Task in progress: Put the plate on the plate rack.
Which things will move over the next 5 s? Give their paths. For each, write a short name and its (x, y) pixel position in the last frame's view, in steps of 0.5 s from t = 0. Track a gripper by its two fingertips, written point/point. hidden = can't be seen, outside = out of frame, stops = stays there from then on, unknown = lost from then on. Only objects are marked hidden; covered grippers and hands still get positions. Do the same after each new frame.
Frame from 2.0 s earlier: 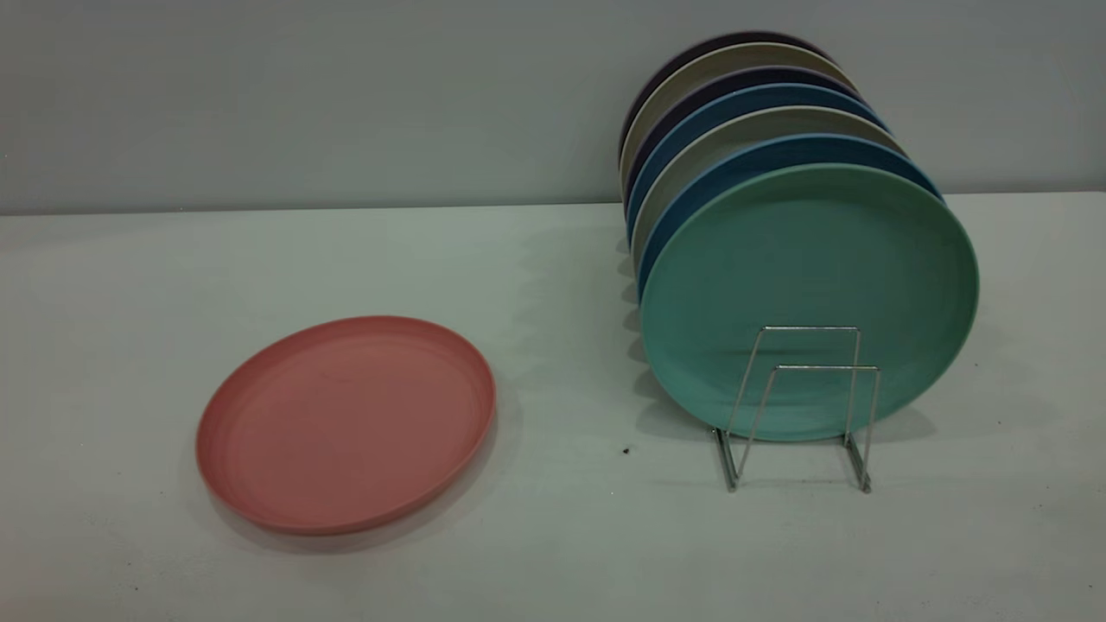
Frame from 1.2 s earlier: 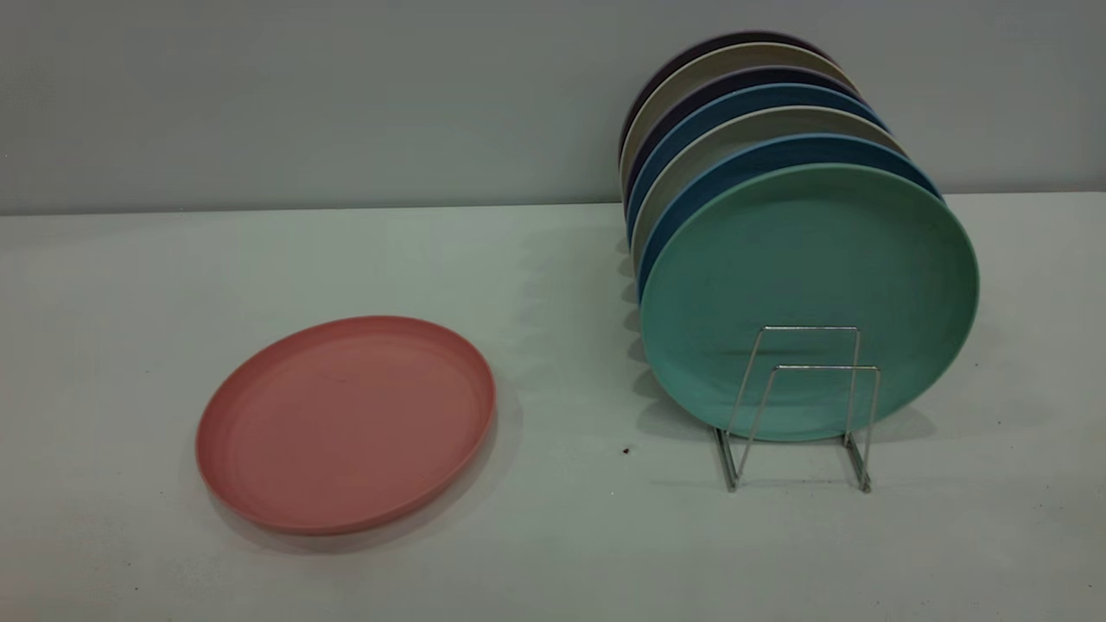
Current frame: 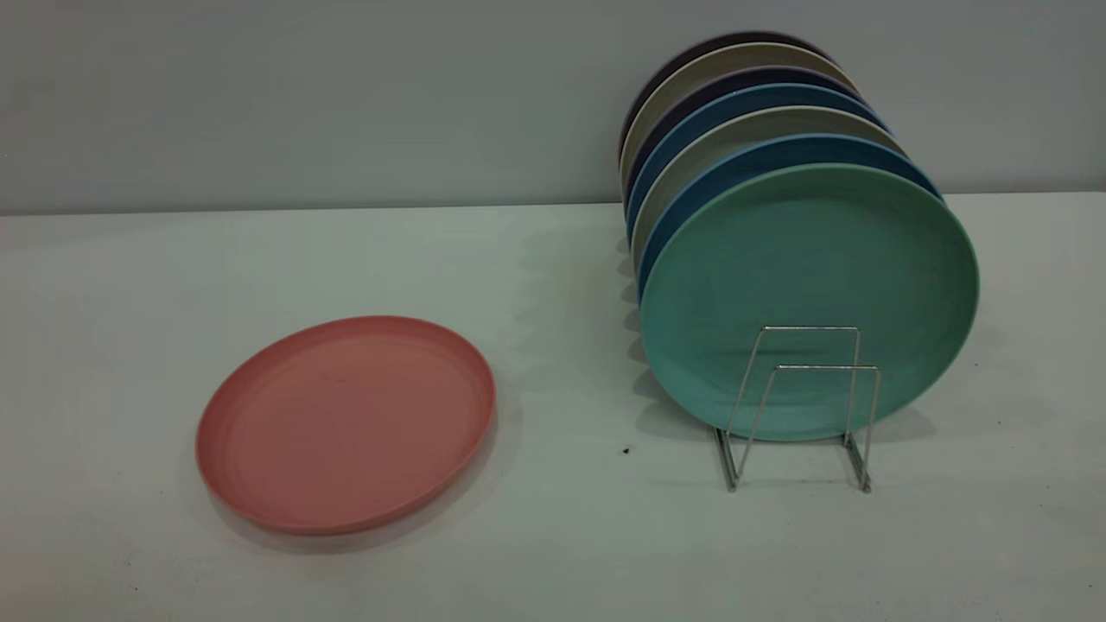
robot's left gripper: outside outside outside outside outside (46, 227)/(100, 209) (50, 337)/(92, 314) (117, 396)/(154, 374) (181, 417)/(218, 398) (195, 442)/(232, 426) (213, 435)/(215, 434)
robot's right gripper: outside outside outside outside outside outside outside (1082, 246)/outside (1054, 239)/outside (1042, 212)/(1096, 217) (1040, 208)/(1094, 214)

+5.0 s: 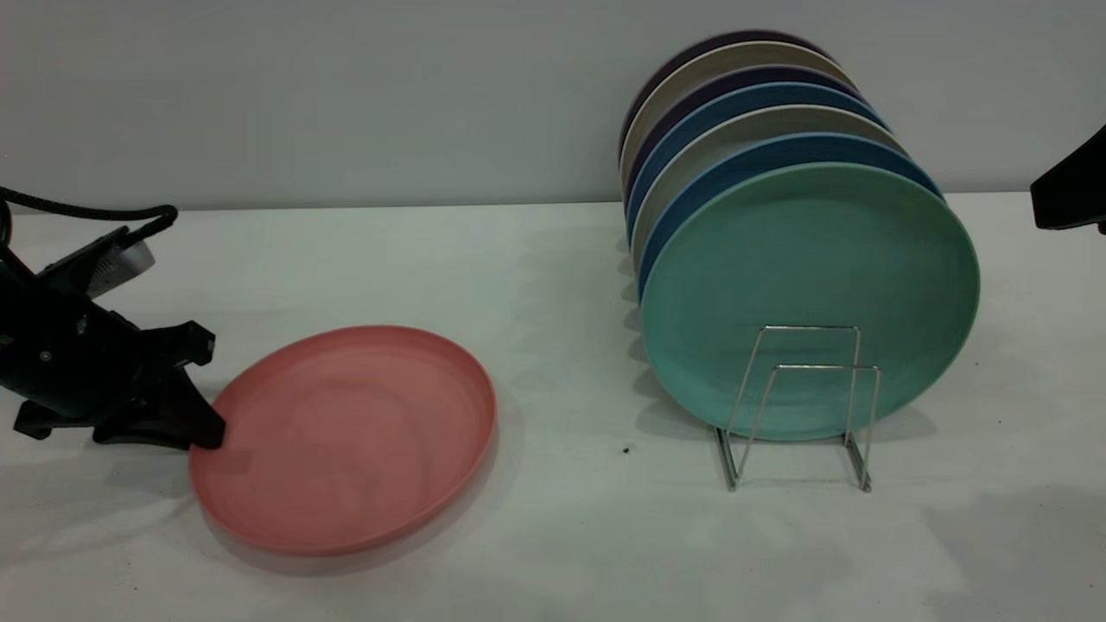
pink plate: (344, 439) (352, 392) (437, 286) (532, 255) (619, 253) (697, 252) (735, 254) (743, 253) (744, 259) (822, 230) (898, 174)
robot's left gripper: (213, 435)/(215, 434) (220, 419)/(221, 418) (273, 244)/(274, 244) (455, 235)/(456, 234) (471, 200)/(473, 200) (522, 221)/(524, 220) (562, 220)/(564, 220) (554, 220)/(556, 219) (555, 219)/(588, 207) (471, 77)/(511, 52) (417, 85)/(452, 58)
robot's right gripper: (1040, 208)/(1094, 214) (1037, 210)/(1090, 216) (989, 182)/(1035, 193) (933, 136)/(970, 156) (879, 187)/(910, 212) (874, 192)/(904, 218) (857, 236)/(885, 262) (833, 255)/(845, 261) (841, 273)/(849, 275) (922, 178)/(931, 173) (1019, 88)/(1025, 75)

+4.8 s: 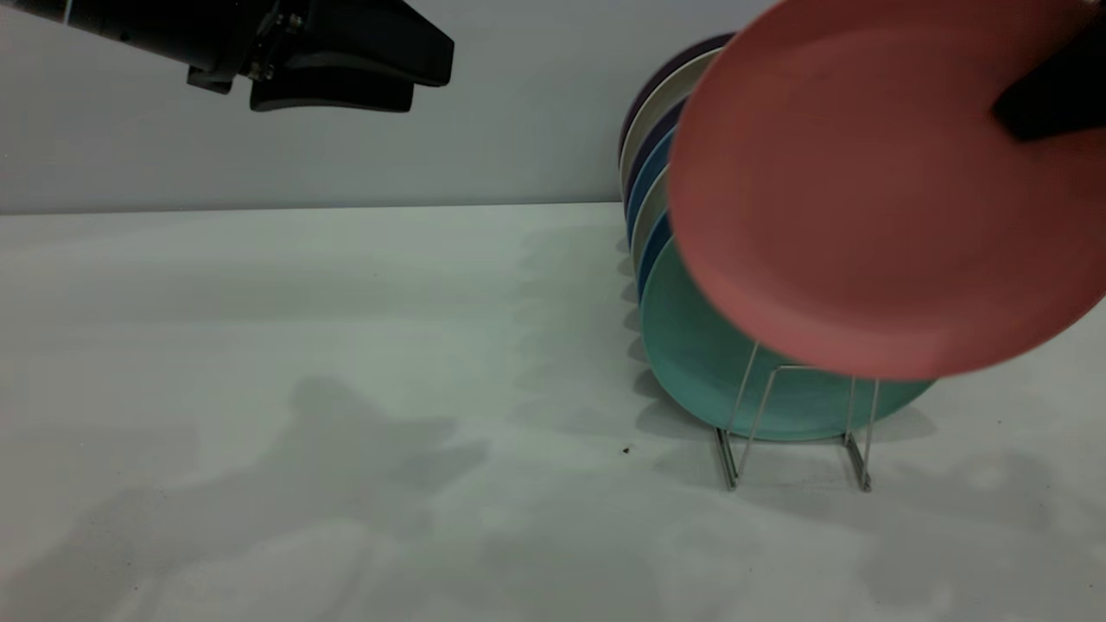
pink plate: (900, 173) (894, 175) (887, 178) (877, 190) (855, 240) (832, 289) (827, 329) (826, 339) stops
robot's left gripper: (416, 88)/(452, 62) (417, 83)/(452, 56) (417, 83)/(452, 55) (417, 83)/(452, 55) (415, 82)/(451, 54) (411, 83)/(447, 56) (409, 83)/(446, 56) (409, 83)/(446, 56) outside outside outside
robot's right gripper: (1006, 120)/(1012, 109) (956, 93)/(959, 78) (960, 74)/(963, 58) (950, 116)/(952, 100) (933, 174)/(934, 160) (884, 222)/(884, 208) (875, 244)/(876, 204) (904, 111)/(915, 45) outside outside outside

